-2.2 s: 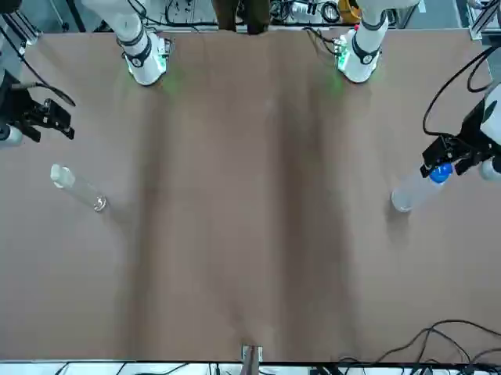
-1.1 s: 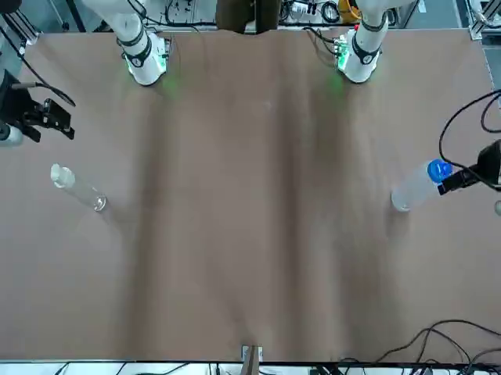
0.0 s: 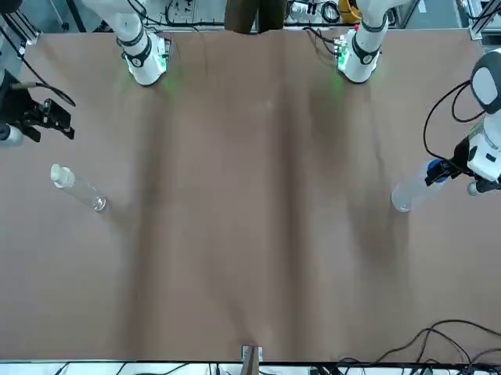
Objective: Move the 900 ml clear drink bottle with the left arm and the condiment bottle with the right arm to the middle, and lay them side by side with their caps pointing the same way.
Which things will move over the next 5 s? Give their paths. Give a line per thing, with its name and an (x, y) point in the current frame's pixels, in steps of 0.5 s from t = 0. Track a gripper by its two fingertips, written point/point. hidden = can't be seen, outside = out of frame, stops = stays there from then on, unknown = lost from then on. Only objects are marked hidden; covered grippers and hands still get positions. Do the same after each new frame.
translucent bottle with blue cap: (419, 187) (419, 187) (419, 187) (419, 187) (419, 187) (419, 187) (412, 190) (391, 194) (349, 191) (332, 193) (325, 194)
right black gripper: (425, 179)/(428, 186) (427, 178)/(430, 184) (427, 177)/(430, 183) (425, 176)/(428, 182) (424, 174)/(427, 181) (423, 173)/(427, 180) (418, 176)/(421, 183) (398, 182)/(402, 189) (357, 184)/(362, 190) (343, 188)/(352, 194) (338, 191)/(349, 196)

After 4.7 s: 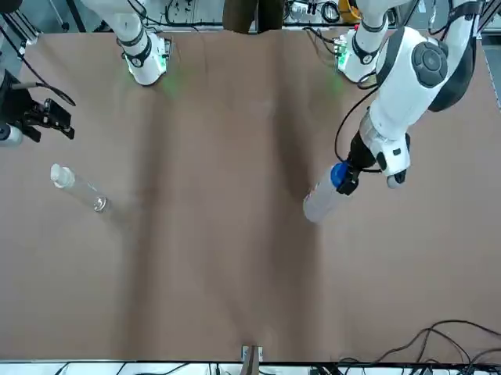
translucent bottle with blue cap: (326, 194) (325, 195) (319, 194) (310, 193) (307, 196) (303, 200) (300, 208) (298, 215) (296, 220) stops
slim clear bottle with white cap: (79, 188) (79, 188) (79, 188) (79, 188) (79, 188) (79, 188) (79, 189) (80, 189) (86, 191) (115, 192) (150, 193)
left black gripper: (72, 139)/(74, 132) (67, 141)/(69, 133) (52, 147)/(55, 139) (40, 159)/(43, 151) (52, 169)/(54, 161) (63, 179)/(66, 172) (64, 179)/(66, 172) (65, 179)/(67, 172) (72, 179)/(75, 174) (104, 181)/(107, 175) (142, 182)/(146, 177)
right black gripper: (337, 190)/(348, 195) (338, 192)/(350, 197) (332, 192)/(344, 198) (321, 193)/(333, 198) (317, 199)/(328, 203) (313, 205)/(324, 208) (309, 212)/(320, 215) (305, 220)/(315, 222) (302, 225)/(311, 227) (302, 229)/(311, 230) (306, 230)/(314, 232)

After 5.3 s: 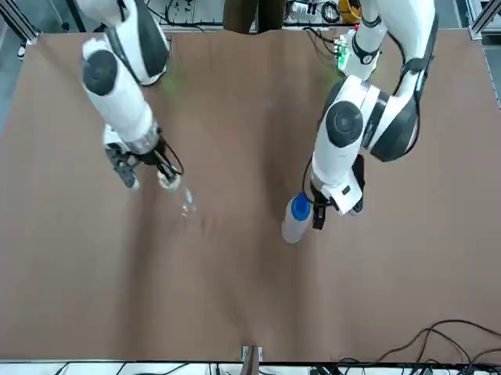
slim clear bottle with white cap: (177, 192) (214, 205) (222, 198) (226, 197) stops
left black gripper: (170, 182)/(175, 178) (206, 202)/(211, 199) (218, 198)/(224, 195) (221, 199)/(227, 196) (223, 202)/(229, 200) (226, 202)/(232, 200) (229, 187)/(235, 183) (231, 165)/(237, 160) (221, 167)/(228, 165) (214, 176)/(220, 175) (218, 183)/(224, 182)
right black gripper: (313, 227)/(321, 230) (317, 208)/(324, 214) (318, 205)/(325, 209) (309, 204)/(316, 208) (307, 209)/(314, 213) (305, 214)/(314, 220) (304, 216)/(312, 222) (302, 217)/(311, 223) (302, 218)/(311, 223) (303, 221)/(313, 223) (305, 222)/(314, 225)

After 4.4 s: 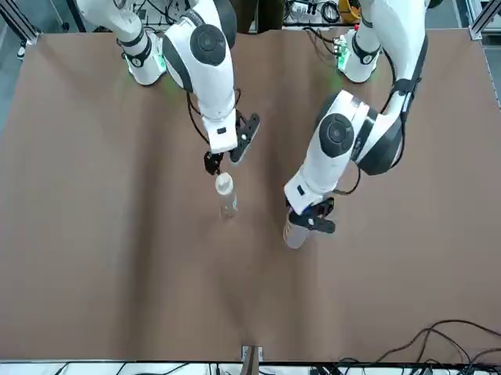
slim clear bottle with white cap: (227, 196) (227, 196) (227, 196) (227, 196) (227, 196) (227, 196) (227, 199) (225, 208) (228, 216) (232, 217) (234, 216)
left black gripper: (213, 175)/(219, 173) (217, 182)/(223, 180) (221, 189)/(227, 187) (225, 195)/(230, 194) (223, 194)/(229, 193) (222, 194)/(228, 193) (218, 192)/(224, 191) (211, 195)/(217, 194) (216, 204)/(221, 201) (223, 208)/(229, 206) (229, 210)/(235, 208)
right black gripper: (303, 220)/(312, 223) (305, 222)/(314, 225) (306, 223)/(315, 227) (308, 225)/(317, 229) (308, 225)/(317, 229) (309, 224)/(316, 229) (310, 213)/(317, 218) (337, 203)/(344, 208) (388, 195)/(393, 202) (415, 183)/(418, 191) (422, 171)/(425, 179)

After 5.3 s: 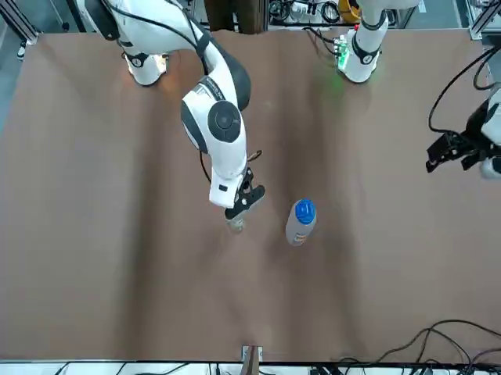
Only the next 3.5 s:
left black gripper: (233, 211)/(238, 209) (225, 214)/(231, 211) (217, 217)/(224, 214) (178, 214)/(181, 207) (102, 183)/(104, 175) (91, 146)/(93, 139) (87, 139)/(90, 131) (86, 137)/(88, 129)
right black gripper: (426, 164)/(429, 173) (421, 164)/(424, 173) (416, 164)/(419, 173) (412, 166)/(415, 175) (413, 170)/(416, 179) stops

